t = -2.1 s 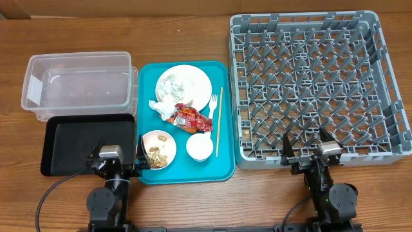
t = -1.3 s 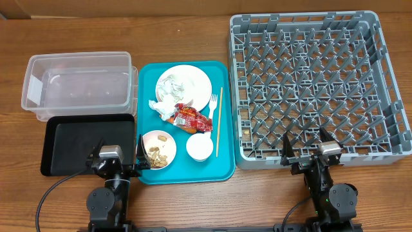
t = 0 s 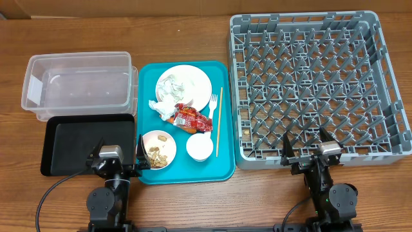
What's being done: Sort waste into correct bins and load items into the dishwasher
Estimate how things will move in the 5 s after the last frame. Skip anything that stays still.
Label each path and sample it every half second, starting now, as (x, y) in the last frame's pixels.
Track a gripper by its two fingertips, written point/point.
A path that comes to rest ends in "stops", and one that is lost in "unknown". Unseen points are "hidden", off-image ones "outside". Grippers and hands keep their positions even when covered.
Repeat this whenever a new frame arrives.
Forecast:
robot's left gripper: (106, 138)/(140, 136) (107, 138)/(141, 136) (123, 137)/(151, 137) (104, 129)/(138, 131) (122, 97)/(154, 88) (176, 86)/(211, 85) (183, 95)/(215, 95) (195, 105)/(195, 105) (181, 109)/(181, 109) (169, 104)/(177, 101) (172, 108)/(183, 105)

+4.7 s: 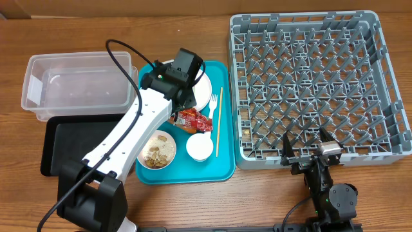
red snack wrapper: (192, 119) (192, 120) (195, 119) (194, 115) (151, 90) (122, 81) (103, 66) (105, 74) (106, 79) (100, 85) (96, 88)
robot's left gripper: (169, 103)/(179, 100) (174, 107)/(185, 103) (182, 109)/(182, 108) (184, 100)/(184, 100) (134, 82)/(134, 82) (103, 77)/(103, 77) (79, 67)/(79, 67) (83, 75)/(83, 74) (80, 86)/(84, 76) (72, 89)/(82, 63) (94, 59)/(111, 34)

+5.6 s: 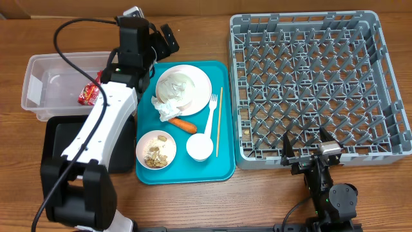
robot's left gripper: (141, 45)/(169, 32) (150, 65)/(176, 53) (152, 84)/(176, 70) (159, 89)/(182, 77) (164, 85)/(174, 80) (162, 86)/(177, 78) (167, 86)/(173, 83) (170, 83)/(170, 83) (152, 55)/(152, 55) (112, 61)/(112, 61) (65, 90)/(65, 90)

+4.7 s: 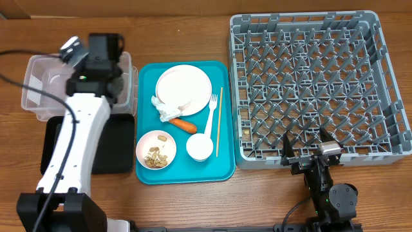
robot's left gripper: (91, 75)/(91, 75) (58, 88)/(58, 88) (56, 82)/(56, 82) (58, 82)/(59, 81) (55, 89)/(64, 74) (68, 75)/(84, 60) (131, 61)/(165, 61) (151, 100)/(183, 101) (152, 106)/(183, 106) (155, 108)/(185, 108) (156, 108)/(185, 108)

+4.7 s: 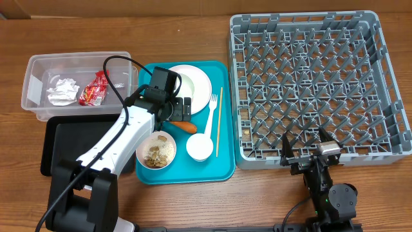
robot's left gripper: (155, 109)/(185, 109) (157, 108)/(184, 108) (157, 108)/(185, 108) (161, 108)/(180, 108) (170, 108)/(172, 108) (170, 106)/(170, 106) (130, 64)/(130, 64) (114, 80)/(114, 80) (100, 86)/(130, 77) (118, 87)/(149, 75) (156, 113)/(177, 108)

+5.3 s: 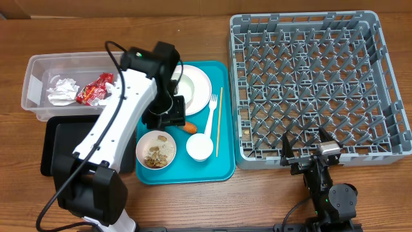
pink bowl of food scraps: (156, 150) (156, 150) (156, 150) (156, 150) (156, 150) (156, 149) (154, 147) (153, 147) (147, 137) (116, 134) (86, 139)
robot's left gripper: (164, 129)/(181, 127) (169, 139)/(182, 137) (170, 139)/(180, 137) (169, 143)/(179, 141) (171, 145)/(176, 143) (172, 144)/(176, 143) (173, 144)/(173, 144) (172, 146)/(172, 146) (172, 134)/(172, 134) (131, 127)/(132, 127) (100, 127)/(100, 127)

